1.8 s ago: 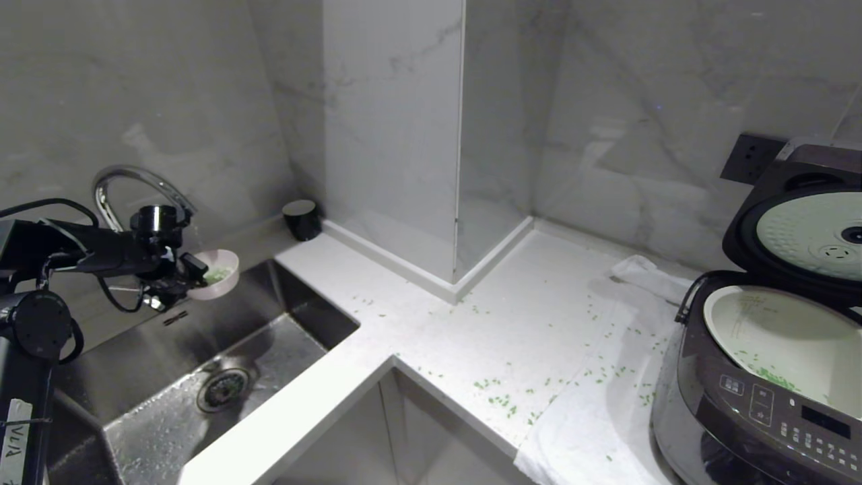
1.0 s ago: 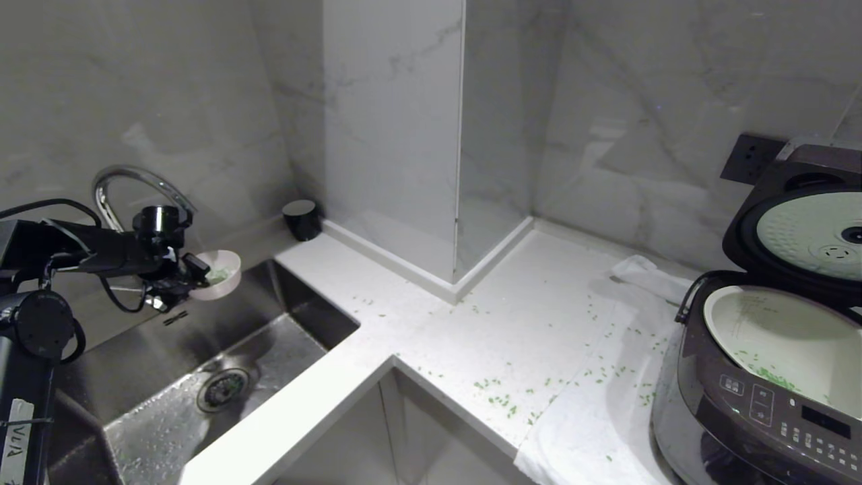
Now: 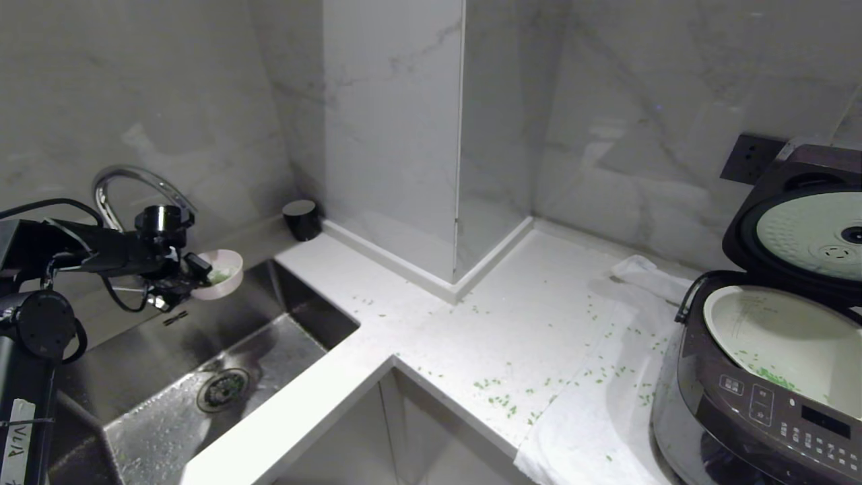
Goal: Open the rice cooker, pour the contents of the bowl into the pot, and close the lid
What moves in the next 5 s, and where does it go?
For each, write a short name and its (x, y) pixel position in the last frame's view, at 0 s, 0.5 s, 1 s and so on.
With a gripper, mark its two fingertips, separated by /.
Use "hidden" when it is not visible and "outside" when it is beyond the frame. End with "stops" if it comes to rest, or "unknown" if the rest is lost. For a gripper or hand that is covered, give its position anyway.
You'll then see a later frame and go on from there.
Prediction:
pink bowl with green and white grains: (215, 273) (216, 277) (216, 280) (209, 280) (204, 281) (216, 289) (253, 298) (321, 298) (407, 304) (441, 326) (446, 331)
robot's left gripper: (188, 289)/(190, 287) (188, 292)/(190, 290) (194, 294)/(196, 292) (190, 294)/(192, 292) (181, 295)/(183, 293) (189, 306)/(191, 304) (225, 312)/(227, 309) (296, 309)/(299, 307) (384, 308)/(387, 306) (418, 326)/(421, 325) (418, 341)/(431, 335)

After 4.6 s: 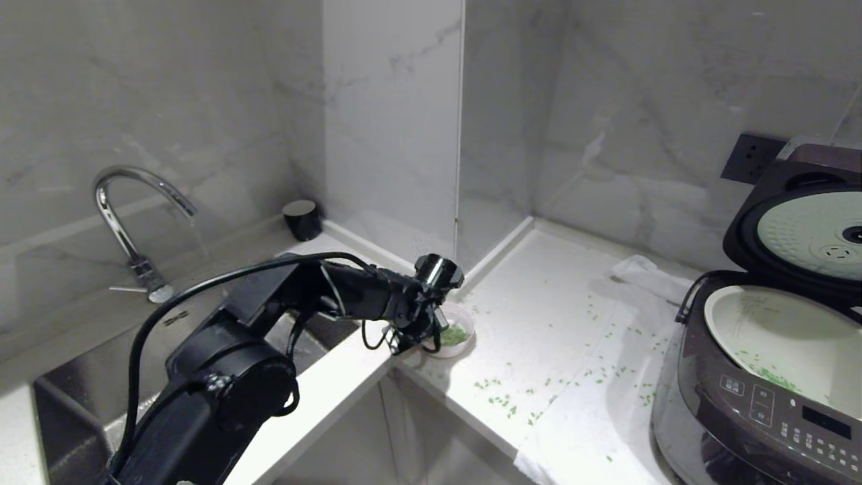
robot's left gripper: (419, 332)/(422, 330) (416, 341)/(434, 332) (393, 317)/(429, 297) (319, 309)/(365, 278) (217, 322)/(276, 287) (144, 328)/(204, 290) (104, 310)/(158, 271) (115, 301)/(141, 281) (132, 290)/(133, 289) (128, 287)/(130, 286) (122, 284)/(123, 283)

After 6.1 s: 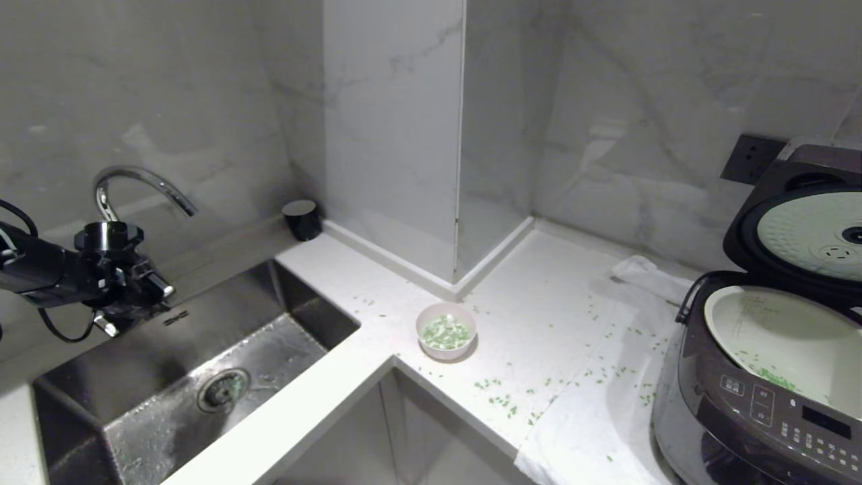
pink bowl with green and white grains: (446, 331) (446, 331) (446, 331) (446, 331) (446, 331) (446, 331) (445, 331) (418, 338) (292, 370) (173, 401) (158, 420)
robot's left gripper: (152, 309)/(154, 308) (223, 323)/(225, 322) (260, 314)/(262, 313) (206, 312)/(208, 312) (27, 347)/(30, 347) outside outside stops

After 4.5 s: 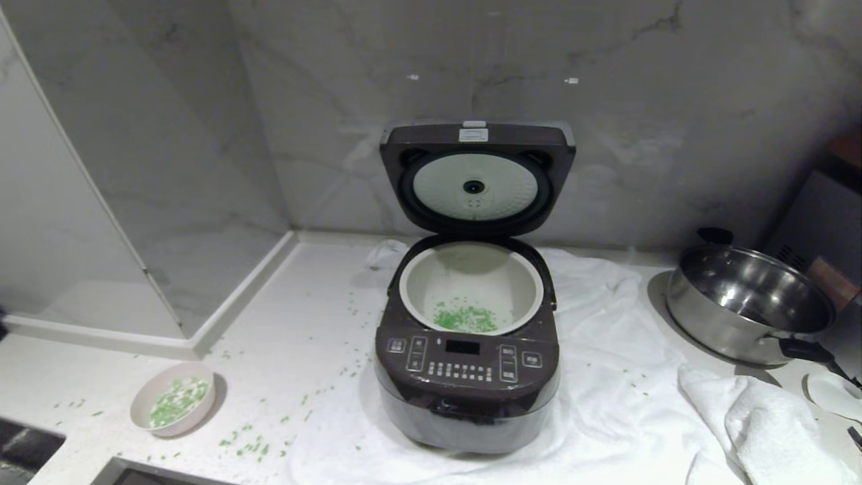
pink bowl with green and white grains: (174, 400) (159, 418) (145, 437) (143, 439) (143, 439) (143, 439) (141, 439) (140, 438) (142, 437) (145, 437) (163, 441)
robot's left gripper: outside outside outside outside (92, 412)/(95, 411) (123, 408)/(133, 406) (56, 447)/(115, 430) (73, 465)/(142, 442) (90, 465)/(154, 440) (115, 461)/(133, 454) (127, 464)/(130, 462)

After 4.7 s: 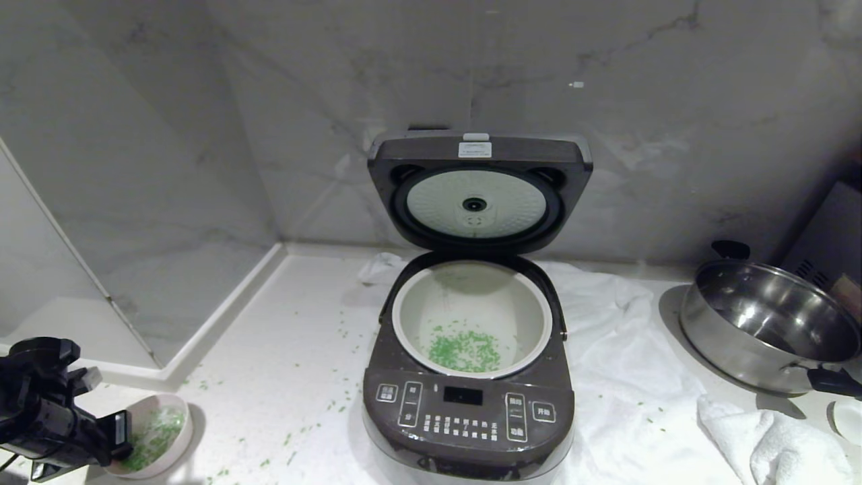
pink bowl with green and white grains: (146, 437) (171, 443) (199, 446) (233, 433) (267, 394) (300, 356) (324, 320) (332, 294) (340, 280) (354, 268) (398, 287)
robot's left gripper: (123, 459)/(126, 458) (136, 463)/(139, 462) (171, 454)/(174, 453) (204, 444)/(207, 443) (237, 405)/(240, 404) (272, 361)/(275, 360) (294, 324)/(297, 323) (301, 293)/(304, 293) (310, 286)/(312, 285) (325, 274)/(327, 273) (363, 291)/(365, 290)

